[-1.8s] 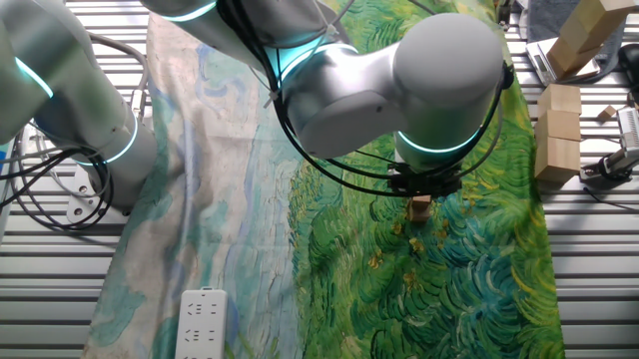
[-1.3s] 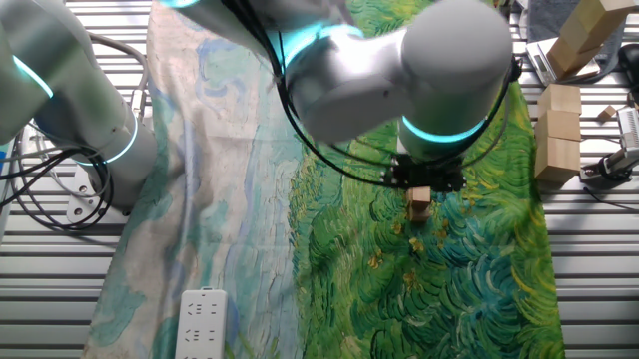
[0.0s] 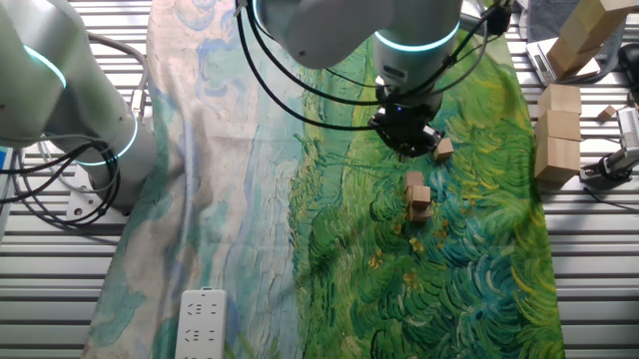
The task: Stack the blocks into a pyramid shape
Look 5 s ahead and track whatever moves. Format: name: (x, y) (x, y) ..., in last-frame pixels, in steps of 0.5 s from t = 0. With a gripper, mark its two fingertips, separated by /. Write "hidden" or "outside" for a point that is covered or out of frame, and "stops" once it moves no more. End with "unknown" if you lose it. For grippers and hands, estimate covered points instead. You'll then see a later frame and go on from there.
gripper: (400, 156)/(407, 159) (406, 165)/(406, 165) (417, 190)/(417, 190) (427, 210)/(427, 210) (430, 216)/(430, 216) (437, 214)/(437, 214) (437, 215)/(437, 215) (431, 211)/(431, 211) stops

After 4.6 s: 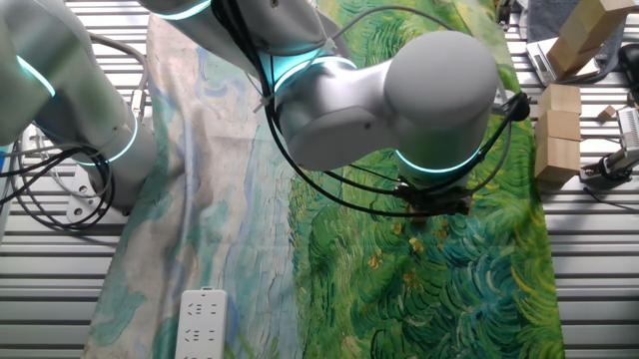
gripper: (431, 209)/(431, 209) (430, 209)/(430, 209) (437, 213)/(437, 213) (453, 209)/(453, 209) (455, 199)/(455, 199) (452, 191)/(452, 191) (450, 184)/(450, 184) (443, 189)/(443, 189) (442, 185)/(442, 185) stops

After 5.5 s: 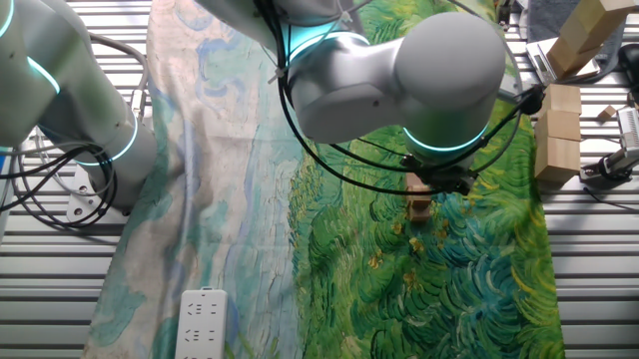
gripper: (436, 184)/(436, 184) (435, 183)/(435, 183) (432, 185)/(432, 185) (433, 184)/(433, 184) (441, 193)/(441, 193) (429, 208)/(429, 208) stops

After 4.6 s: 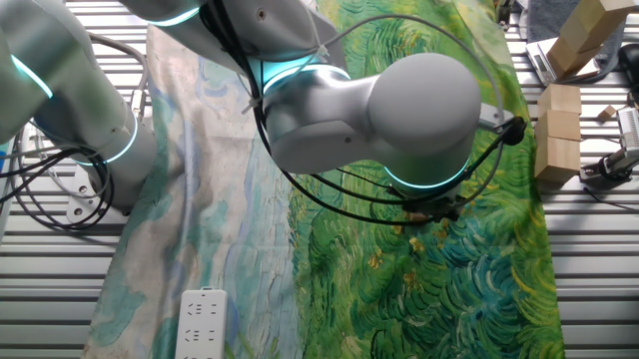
gripper: (426, 207)/(426, 207) (426, 210)/(426, 210) (426, 201)/(426, 201) (421, 176)/(421, 176) (407, 150)/(407, 150) (406, 150)/(406, 150) (408, 151)/(408, 151) (408, 152)/(408, 152) (407, 151)/(407, 151) (405, 142)/(408, 143) (390, 100)/(411, 109)

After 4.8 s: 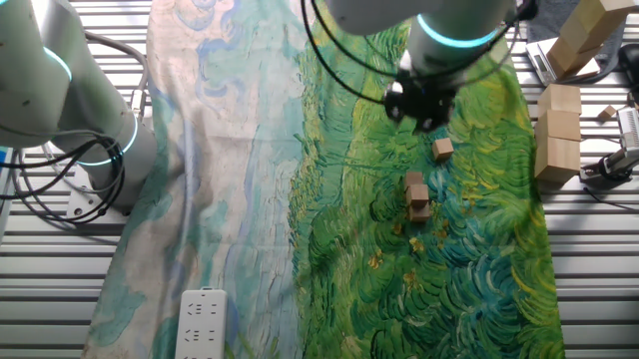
gripper: (403, 125)/(410, 128) (383, 87)/(413, 102) (379, 78)/(415, 92) (379, 82)/(417, 89) (381, 95)/(408, 98) (388, 99)/(407, 102) (393, 89)/(406, 91) (393, 85)/(406, 88) (393, 90)/(406, 92) stops

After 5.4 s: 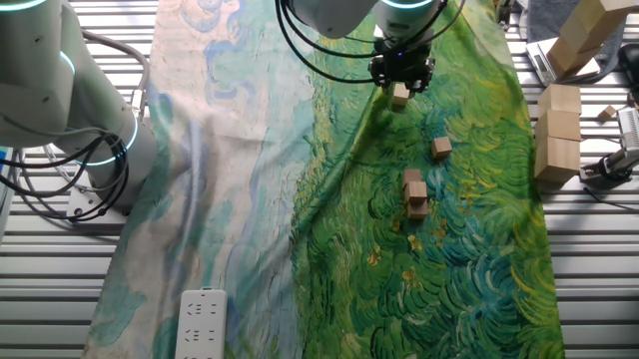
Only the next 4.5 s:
small light wooden cube: (400, 94) (399, 94) (401, 94) (401, 94) (401, 94) (402, 94) (404, 95) (407, 99) (405, 122) (399, 146)
gripper: (389, 91)/(408, 94) (392, 91)/(411, 94) (400, 92)/(410, 94) (392, 92)/(413, 96) (391, 92)/(414, 97) (396, 94)/(408, 97) (399, 97)/(412, 99) (403, 98)/(416, 100) (398, 125)/(412, 127) (391, 151)/(405, 152)

